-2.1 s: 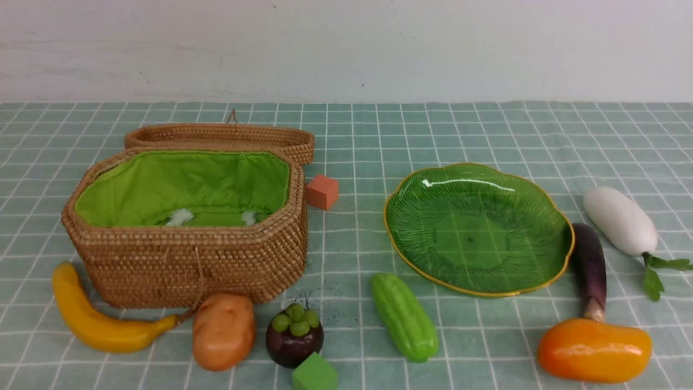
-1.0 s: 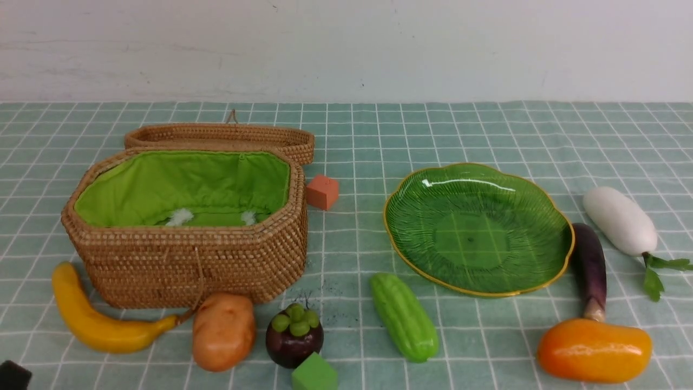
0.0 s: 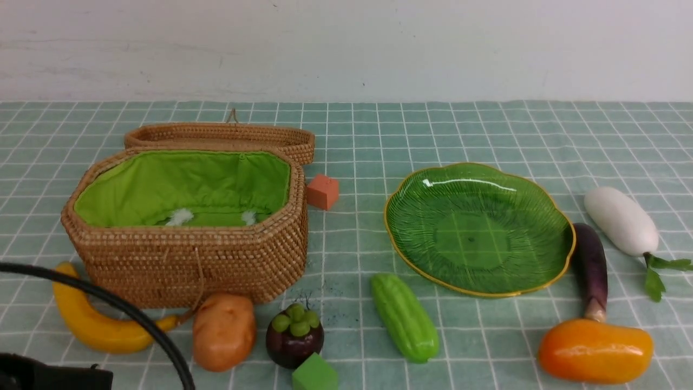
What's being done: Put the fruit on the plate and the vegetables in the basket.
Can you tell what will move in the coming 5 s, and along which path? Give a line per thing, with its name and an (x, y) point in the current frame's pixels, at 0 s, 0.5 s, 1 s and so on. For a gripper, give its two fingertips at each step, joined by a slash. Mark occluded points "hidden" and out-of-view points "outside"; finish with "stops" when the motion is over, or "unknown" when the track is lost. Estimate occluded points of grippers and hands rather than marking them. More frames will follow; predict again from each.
yellow banana: (102, 321) (102, 321) (102, 321) (102, 321) (102, 321) (102, 321) (100, 327) (88, 283) (71, 188) (407, 197) (472, 221)
robot's left gripper: (101, 389)/(101, 389) (125, 374)/(125, 374) (105, 356)/(106, 360) (123, 346)/(121, 373) (130, 317)/(121, 363) (137, 323)/(128, 359) (132, 334)/(125, 363) (91, 350)/(84, 381) (106, 184)/(114, 220) (428, 186)/(431, 217) (501, 214)/(507, 240)

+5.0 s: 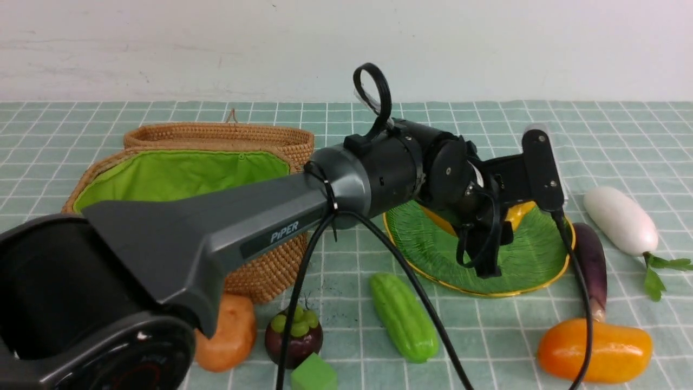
yellow banana: (472, 221) (469, 231) (467, 242) stops
brown potato: (224, 330) (224, 330) (224, 330) (224, 330) (224, 330) (224, 330) (224, 330) (218, 330) (214, 332) (211, 333) (214, 349)
robot's left gripper: (501, 214)/(507, 240) (506, 219)/(517, 270) (370, 166)/(370, 166) (200, 360)/(203, 361) (191, 307)/(259, 317) (175, 328)/(232, 335) (207, 306)/(261, 312) (203, 314)/(253, 322) (195, 320)/(249, 330) (195, 328)/(246, 337) (193, 341)/(246, 351)

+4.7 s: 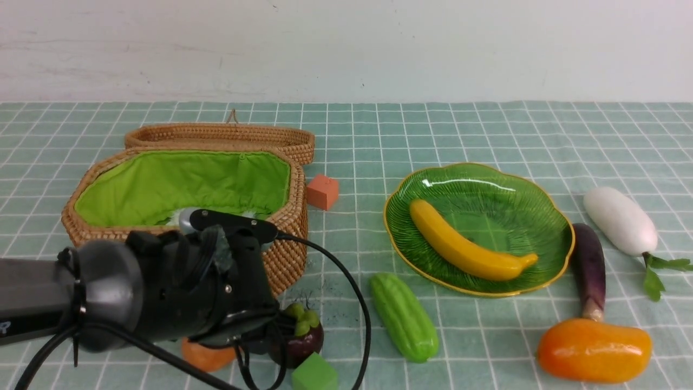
brown potato: (211, 333) (217, 360) (219, 368) (227, 366) (195, 355) (170, 241) (160, 161) (167, 189) hidden hidden (163, 222)
robot's left gripper: (194, 330)/(245, 339) (201, 359)/(254, 372) (202, 356)/(255, 372) (209, 356)/(264, 374) (183, 345)/(240, 365) (116, 208)/(164, 258) (129, 162)/(145, 215) (118, 139)/(149, 196) (203, 250)/(207, 252) (276, 340)/(321, 353) (273, 323)/(334, 337)

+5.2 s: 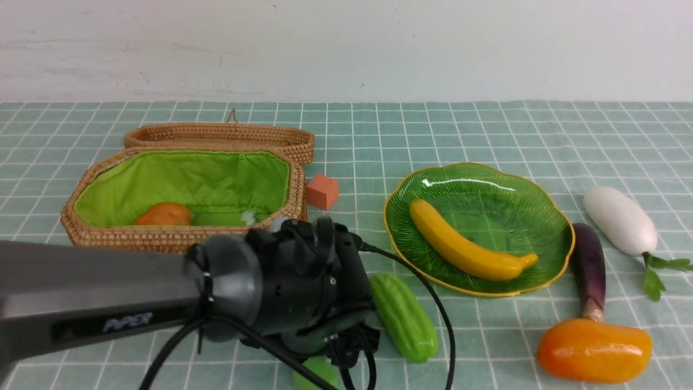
purple mangosteen: hidden hidden hidden hidden hidden (483, 182) (477, 199) hidden hidden (474, 206) (474, 206)
green cucumber: (405, 316) (405, 316) (405, 316) (405, 316) (405, 316) (405, 316) (405, 316) (405, 316) (391, 288) (366, 241) (228, 151)
robot's left gripper: (271, 331)/(329, 345) (275, 334)/(325, 347) (361, 240)/(418, 260) (464, 193)/(510, 212) (458, 185)/(508, 207) (432, 131)/(456, 140) (240, 123)/(240, 123) (33, 374)/(33, 374) outside outside outside
robot's right gripper: outside outside outside outside outside outside (651, 362)/(676, 355) (457, 333)/(480, 321) (380, 335)/(425, 312) (373, 318)/(407, 301) (194, 151)/(221, 121)

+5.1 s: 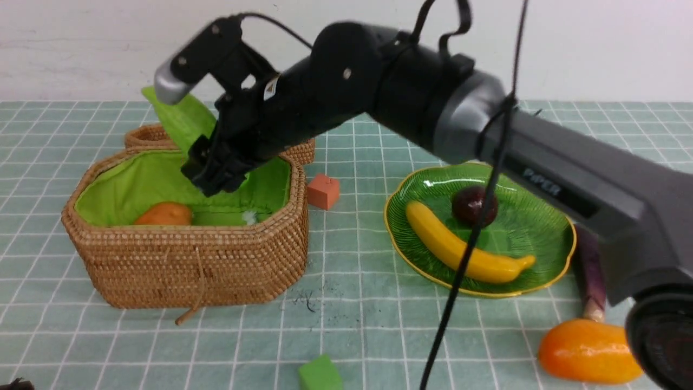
green cucumber: (195, 131) (227, 223) (221, 224) stops
orange mango: (594, 351) (594, 351) (594, 351) (596, 349) (597, 346) (576, 265) (551, 216) (530, 224) (522, 228) stops
purple eggplant: (590, 274) (590, 274) (590, 274) (590, 274) (590, 274) (590, 274) (590, 274) (590, 274) (592, 275) (595, 269) (600, 228)
robot's right gripper: (193, 170)/(220, 138) (276, 139)/(306, 104) (582, 202)/(585, 199) (601, 361)/(605, 298) (572, 383)/(569, 334) (558, 301)/(585, 261) (481, 206)/(522, 199) (544, 204)/(593, 201) (583, 289)/(626, 295) (583, 306)/(610, 310) (608, 289)/(636, 292)

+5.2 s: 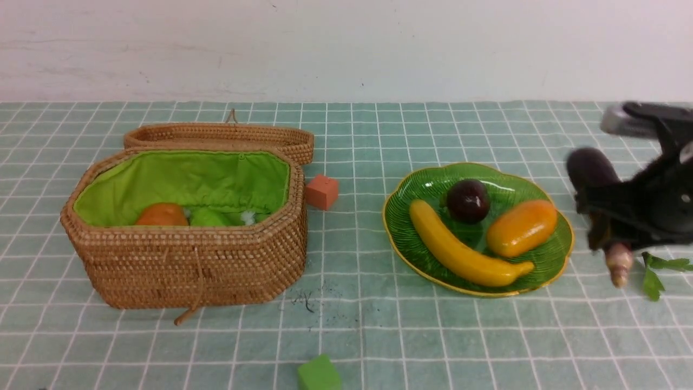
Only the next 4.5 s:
purple eggplant: (602, 211) (193, 71) (204, 220) (219, 222) (222, 222) (222, 222) (222, 222) hidden hidden (222, 224)
white radish with leaves: (625, 224) (625, 224) hidden (625, 224) (625, 224) (628, 229) (505, 129) (309, 158) (185, 197) (183, 191)
robot's left gripper: outside outside outside (59, 370)/(59, 370) outside outside outside outside outside (0, 259)/(0, 259)
robot's right gripper: (589, 245)/(617, 247) (222, 126)/(241, 108) (197, 183)/(231, 138) (535, 58)/(558, 45) (625, 199)/(679, 199) (596, 230)/(631, 230) (519, 137)/(553, 140) (158, 105)/(191, 77) (198, 158)/(235, 124) (476, 73)/(476, 73)

